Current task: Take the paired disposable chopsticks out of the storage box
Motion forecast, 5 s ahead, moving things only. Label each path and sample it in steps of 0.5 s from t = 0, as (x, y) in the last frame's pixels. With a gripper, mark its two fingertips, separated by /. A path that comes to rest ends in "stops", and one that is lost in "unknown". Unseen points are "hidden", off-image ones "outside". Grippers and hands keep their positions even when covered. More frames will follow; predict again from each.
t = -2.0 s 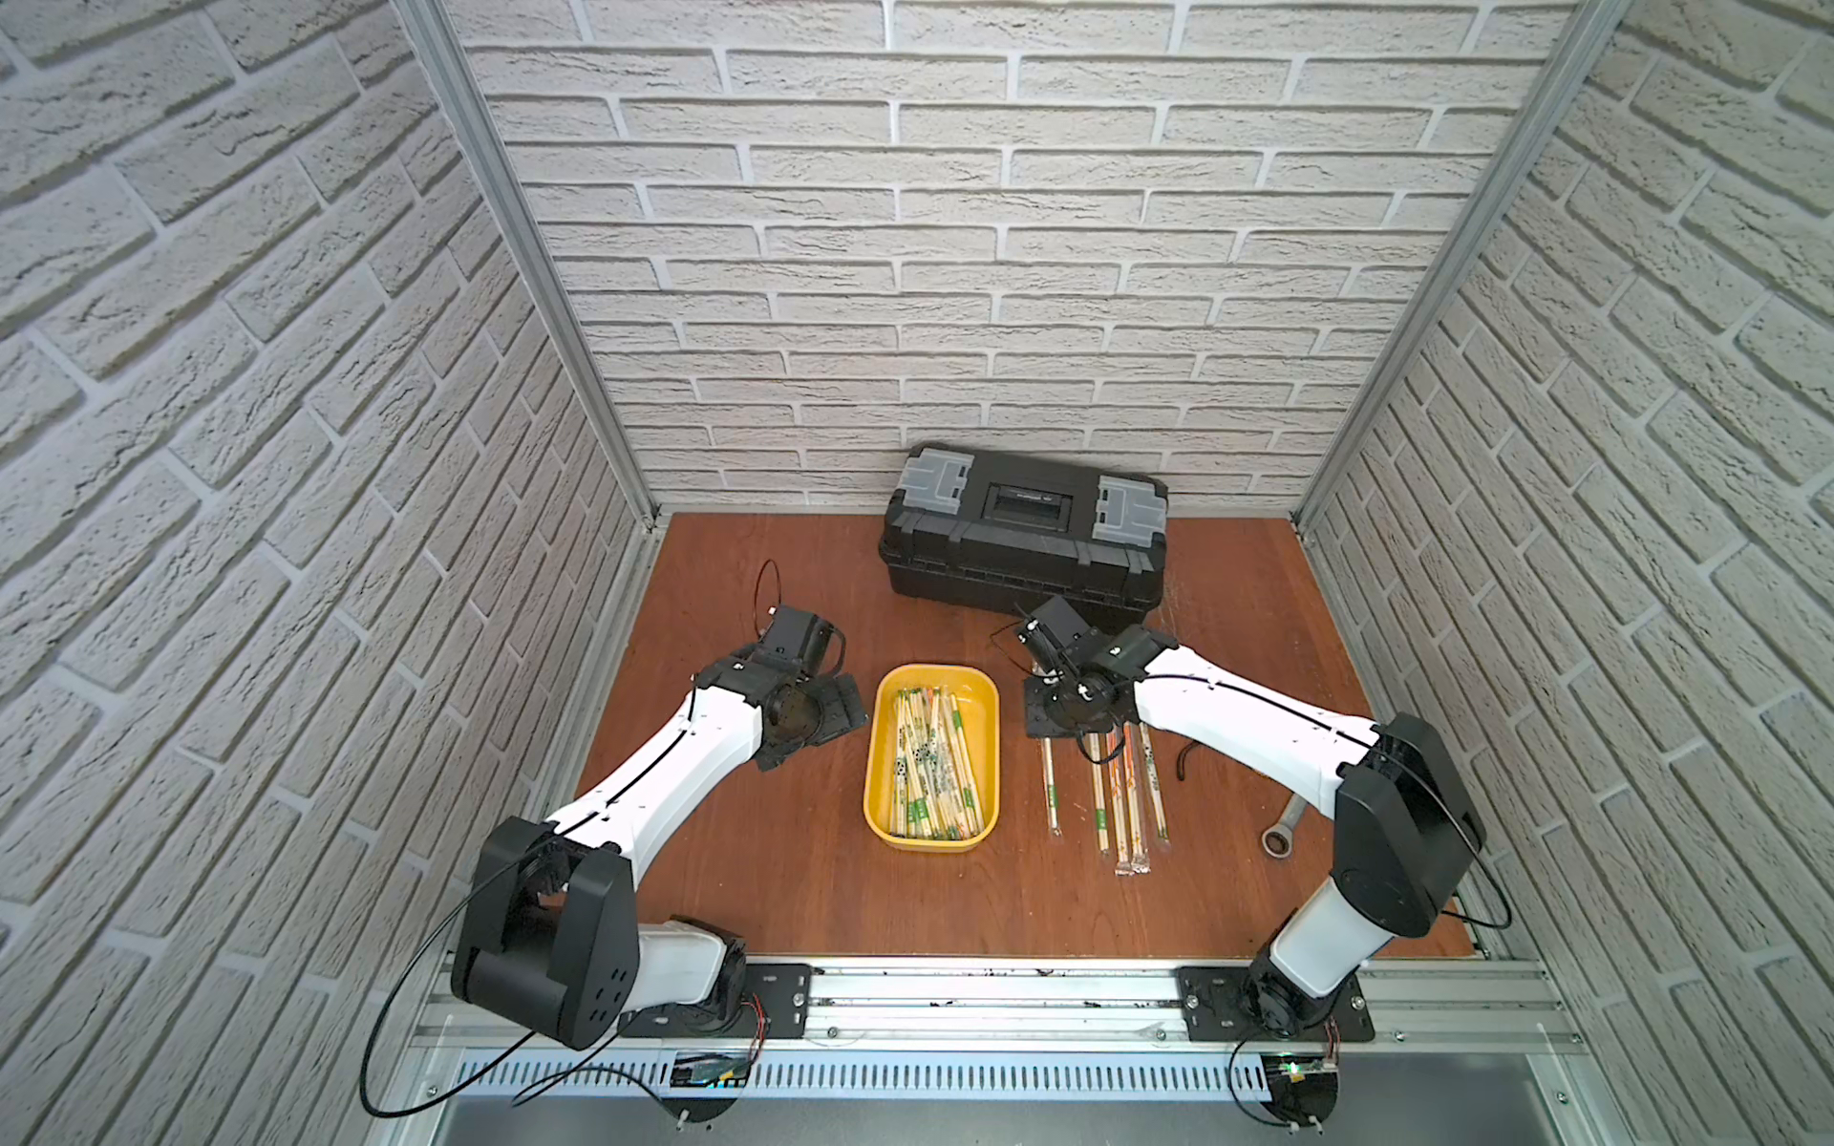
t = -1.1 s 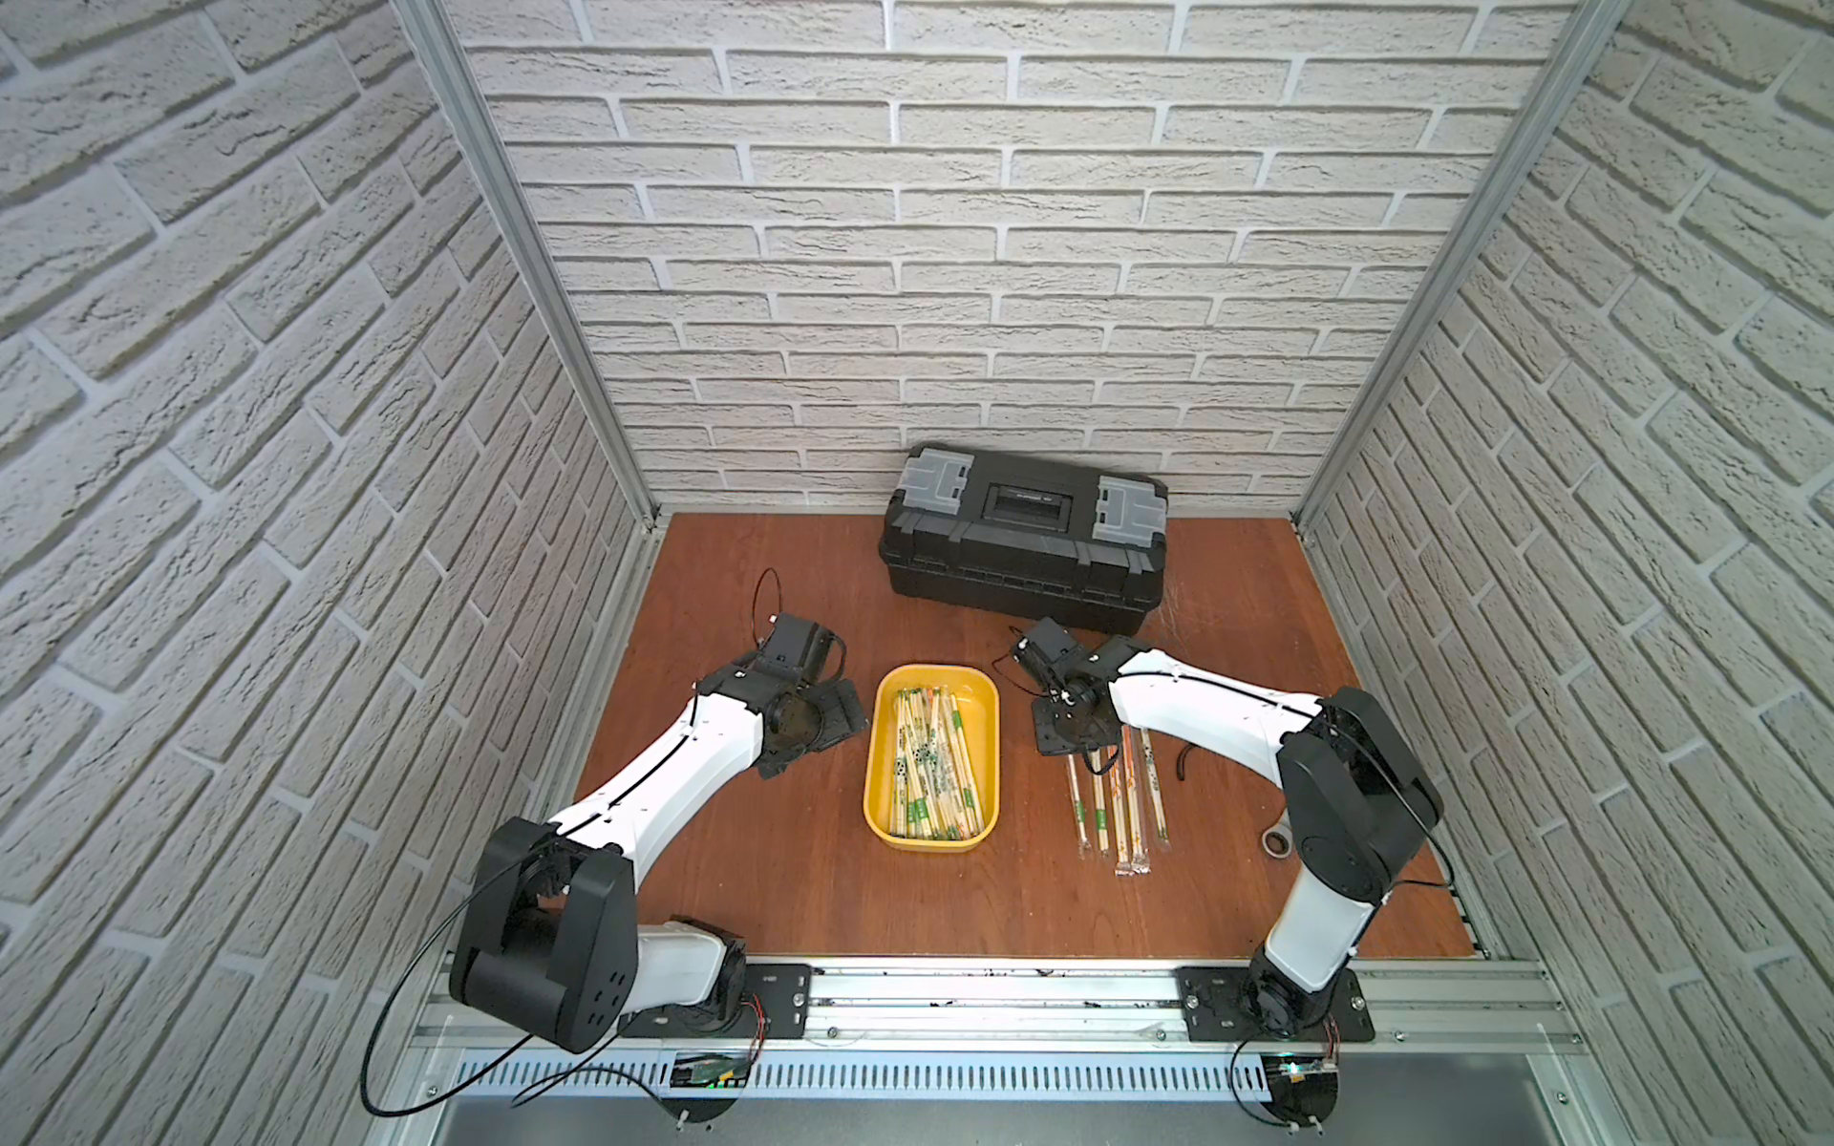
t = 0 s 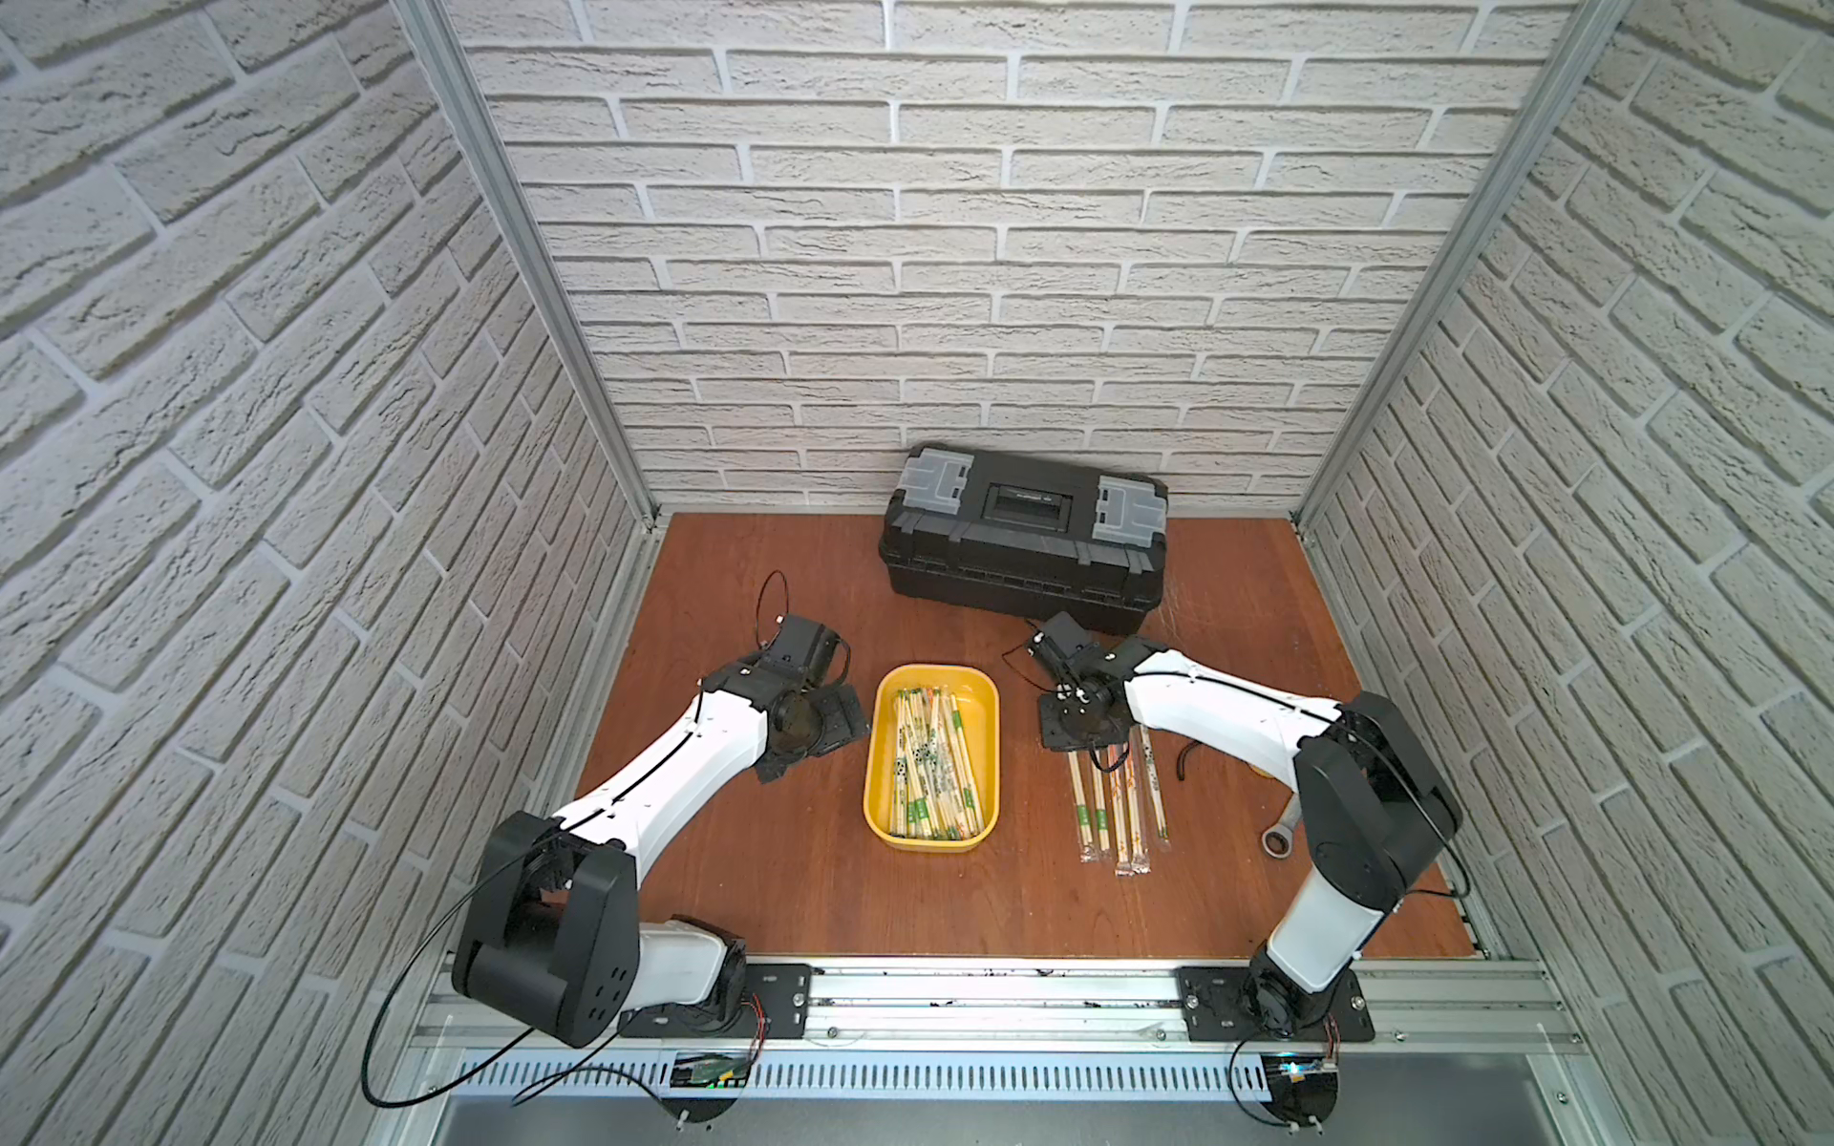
robot's left gripper: (789, 758)/(854, 726) (765, 753)/(829, 719) (747, 758)/(811, 722) (746, 765)/(810, 728) stops
robot's right gripper: (1061, 736)/(1074, 735) (998, 704)/(1026, 703) (932, 720)/(952, 719) (916, 724)/(931, 723) (918, 725)/(931, 724) (916, 725)/(931, 724) (917, 725)/(932, 724) (905, 731)/(921, 729) (893, 737)/(909, 735) stops

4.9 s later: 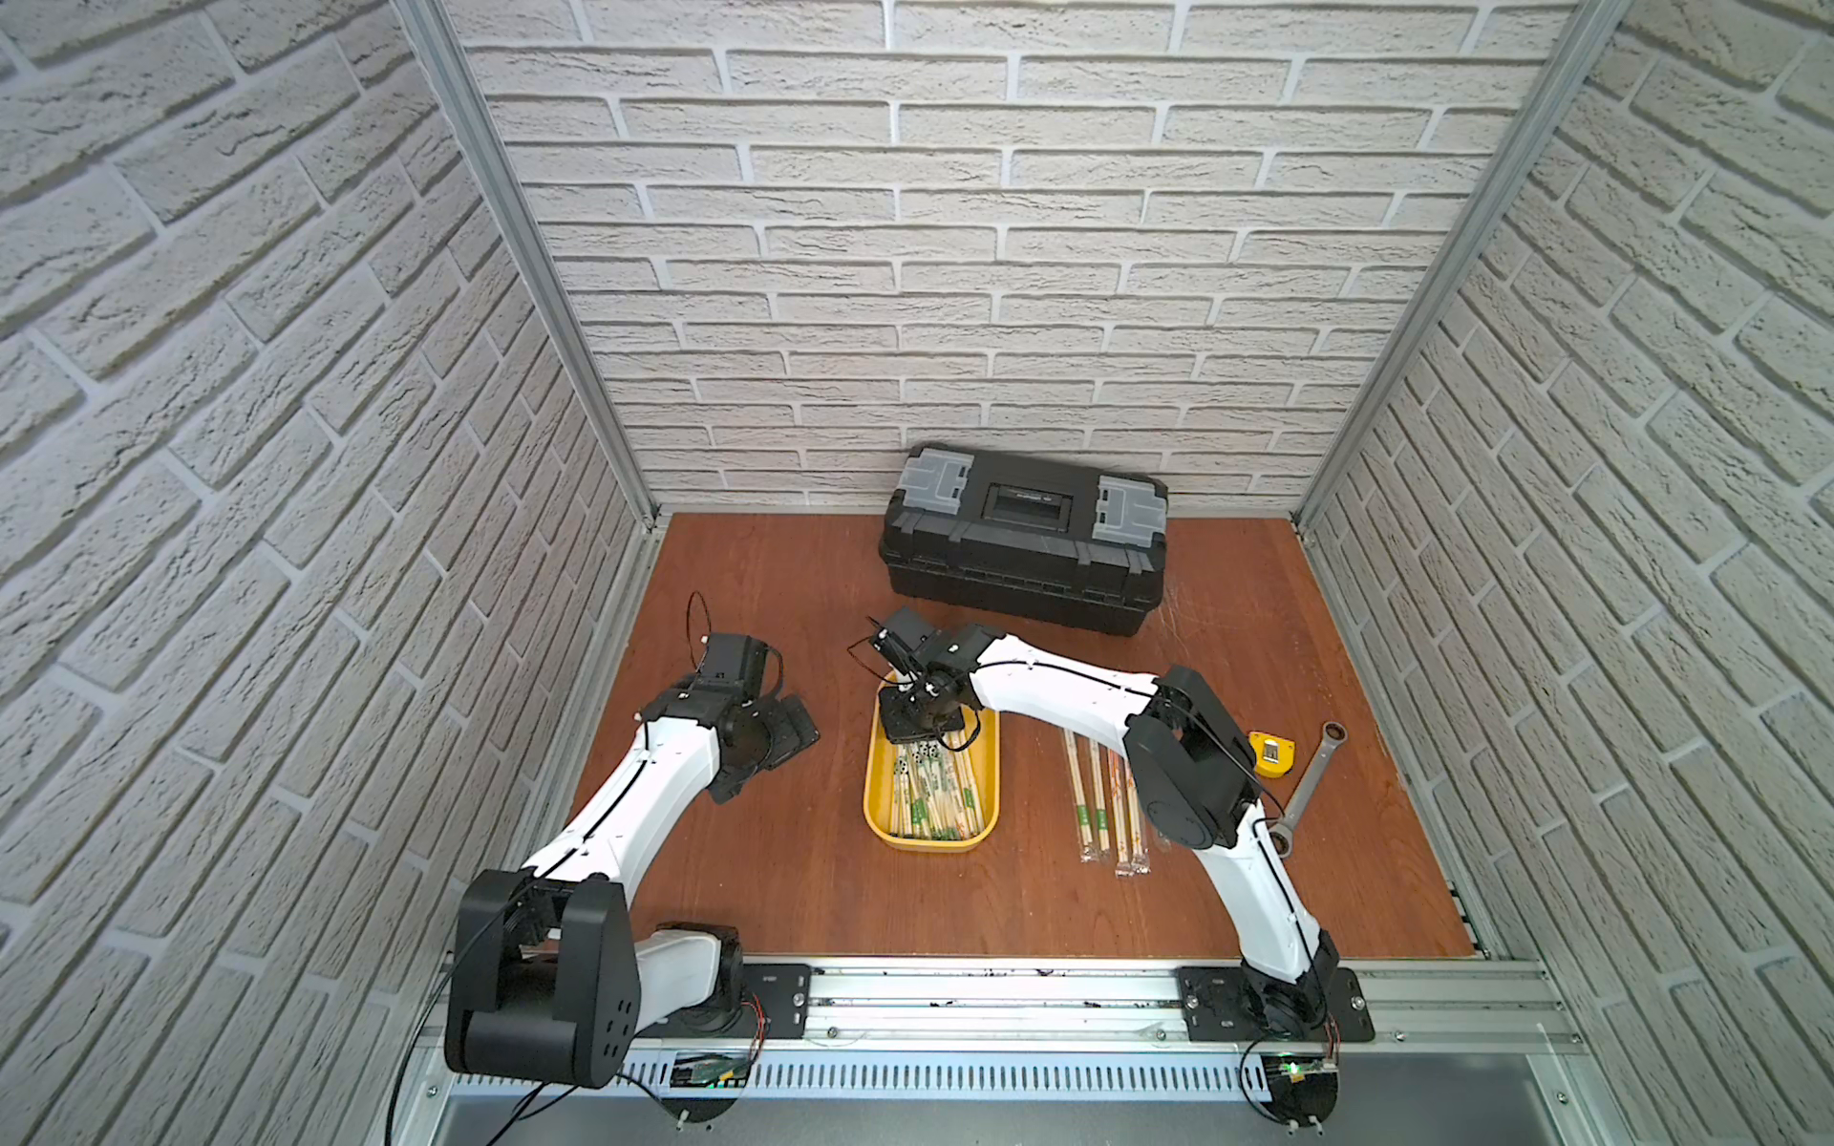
wrapped chopstick pair: (917, 762) (914, 751) (930, 736) (987, 729) (1042, 764) (1051, 788) (1062, 787) stops
robot's left gripper: (743, 776)/(805, 735) (744, 776)/(806, 735) (747, 776)/(808, 735) (762, 760)/(824, 723) (779, 752)/(843, 719) (782, 753)/(846, 721) (783, 754)/(847, 722) (784, 756)/(849, 724) (784, 757)/(849, 725) (783, 756)/(848, 725) (759, 768)/(823, 733)
robot's right gripper: (894, 734)/(902, 733) (898, 710)/(905, 709) (920, 688)/(921, 688) (986, 652)/(988, 653) (1045, 719)/(1047, 719) (1040, 752)/(1041, 752) (1055, 741)/(1056, 741) (1059, 743)/(1061, 743) (1061, 741)/(1074, 740) (1049, 714)/(1063, 714) (961, 713)/(974, 712)

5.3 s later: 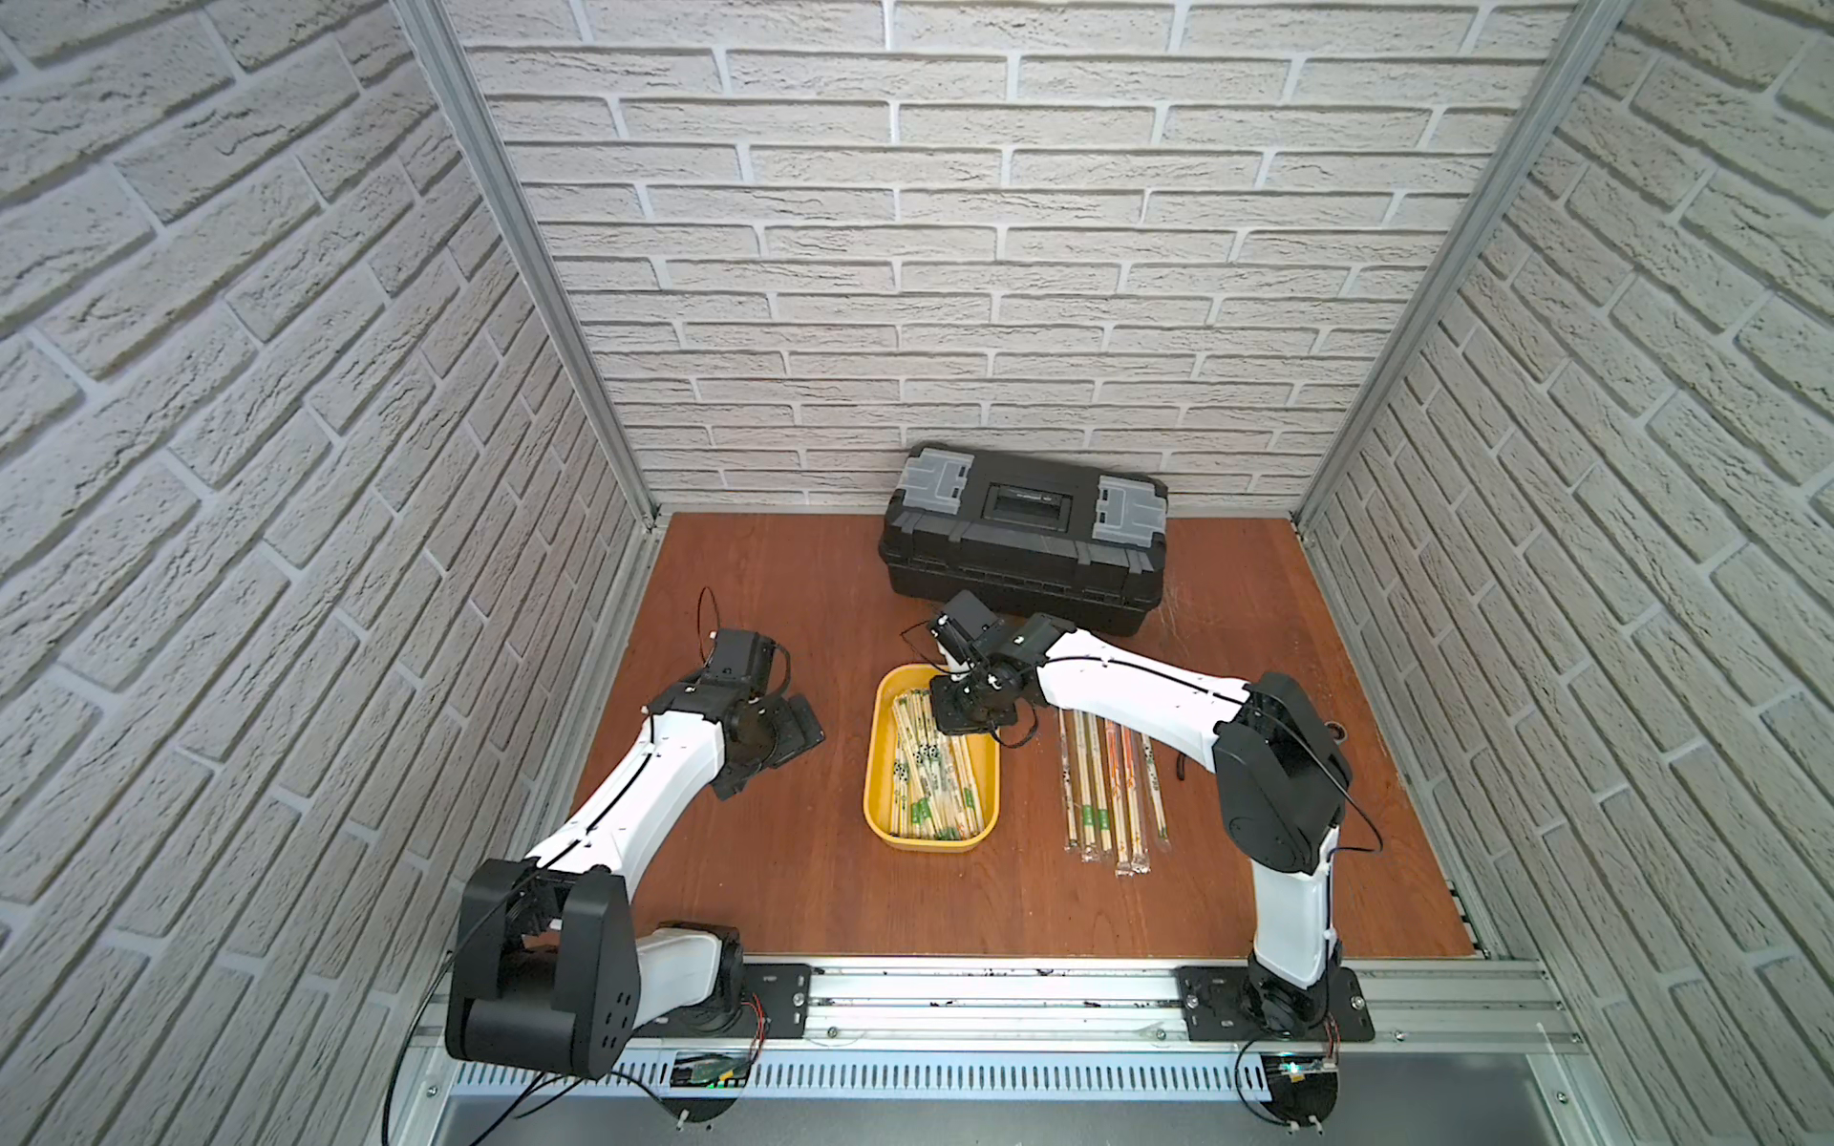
wrapped chopstick pair: (934, 762) (934, 762) (934, 762) (934, 762) (933, 754) (931, 745) (997, 762) (1049, 779) stops
robot's left gripper: (748, 774)/(812, 736) (751, 776)/(813, 738) (751, 777)/(814, 739) (753, 779)/(815, 740) (754, 778)/(817, 739) (755, 778)/(817, 739) (782, 755)/(844, 720) (791, 743)/(854, 708) stops
robot's right gripper: (939, 725)/(951, 724) (924, 725)/(934, 725) (922, 725)/(932, 724) (922, 725)/(934, 724) (926, 725)/(928, 725) (915, 689)/(917, 689) (1005, 690)/(1007, 690) (1043, 722)/(1045, 722) stops

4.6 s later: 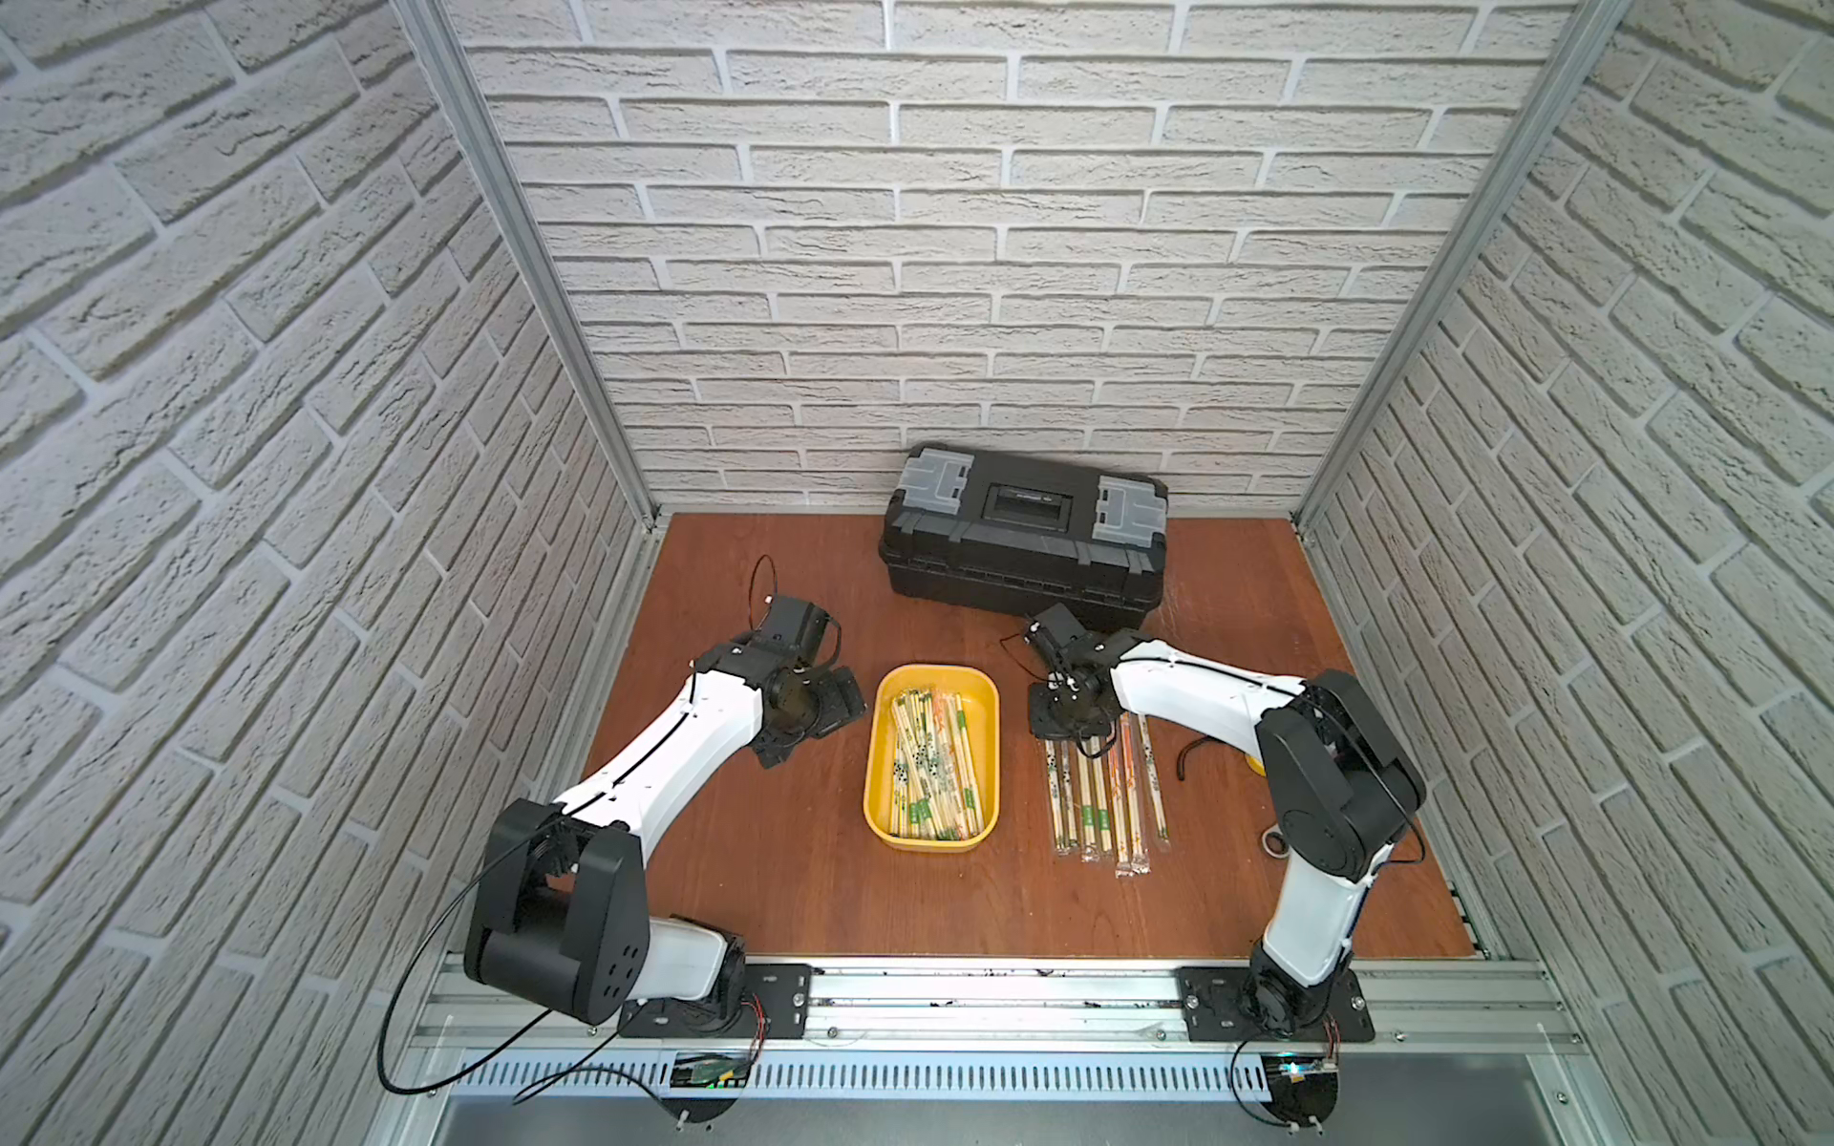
robot's left gripper: (793, 745)/(856, 710) (791, 746)/(854, 711) (766, 766)/(828, 727) (751, 773)/(812, 731) stops
robot's right gripper: (1047, 727)/(1057, 728) (1040, 706)/(1052, 708) (960, 690)/(972, 689) (954, 722)/(966, 719) (944, 746)/(956, 743) (941, 751)/(949, 749) stops

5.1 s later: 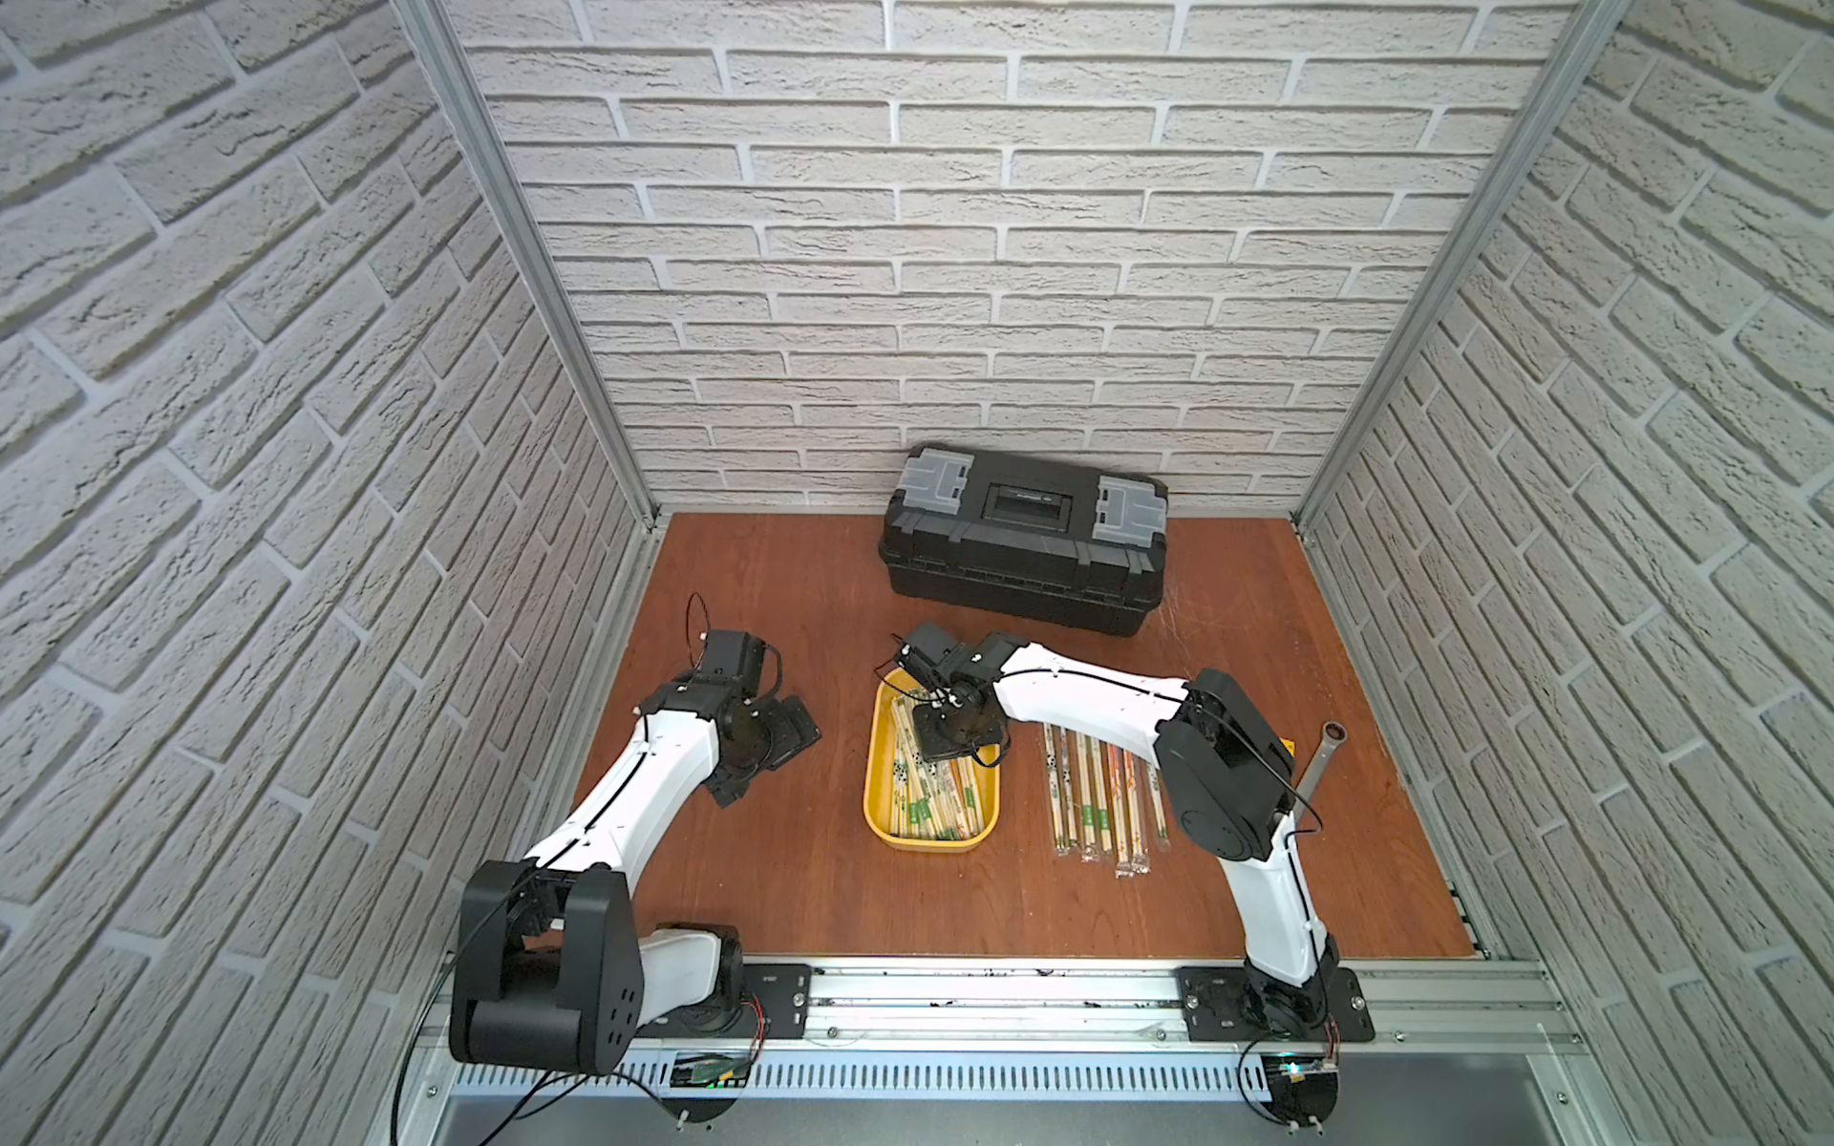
wrapped chopstick pair: (954, 759) (954, 759) (954, 759) (954, 759) (953, 751) (952, 732) (958, 725) (964, 719) (1012, 719) (1038, 737) (1035, 769)
robot's right gripper: (943, 747)/(944, 747) (953, 715)/(953, 715) (940, 726)/(958, 724) (939, 754)/(954, 752) (945, 759)/(948, 758) (949, 729)/(953, 729) (962, 718)/(964, 719) (955, 720)/(956, 720) (1006, 690)/(1008, 690) (1035, 738)/(1037, 738) (1030, 752)/(1040, 753)

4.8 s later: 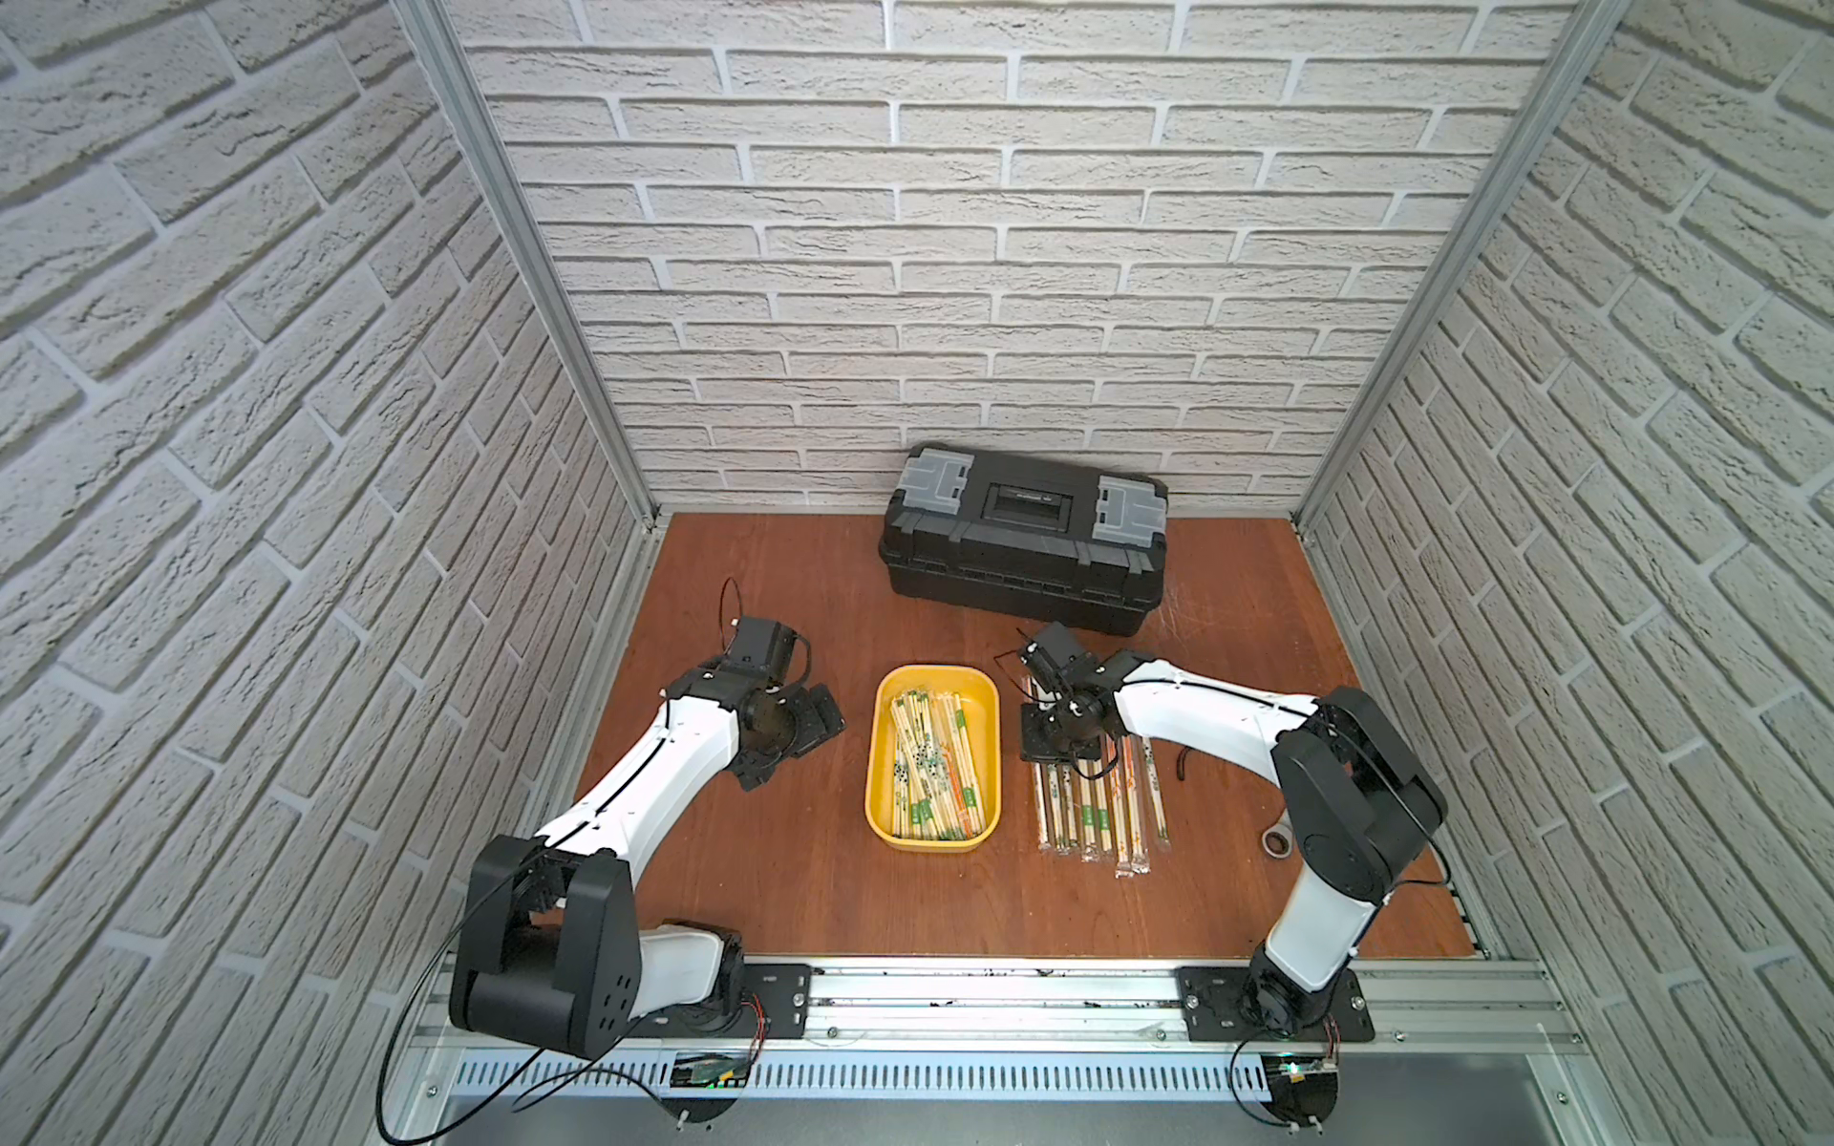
robot's left gripper: (777, 766)/(838, 727) (775, 766)/(837, 727) (773, 769)/(835, 729) (770, 770)/(831, 730) (742, 772)/(800, 726) (738, 787)/(793, 736) stops
robot's right gripper: (1031, 753)/(1034, 753) (1031, 756)/(1045, 757) (1000, 758)/(1014, 758) (983, 754)/(997, 754) (941, 711)/(955, 709) (891, 760)/(905, 756) (891, 765)/(903, 761) (887, 771)/(900, 767) (887, 777)/(899, 773) (895, 777)/(895, 777) (910, 762)/(910, 762)

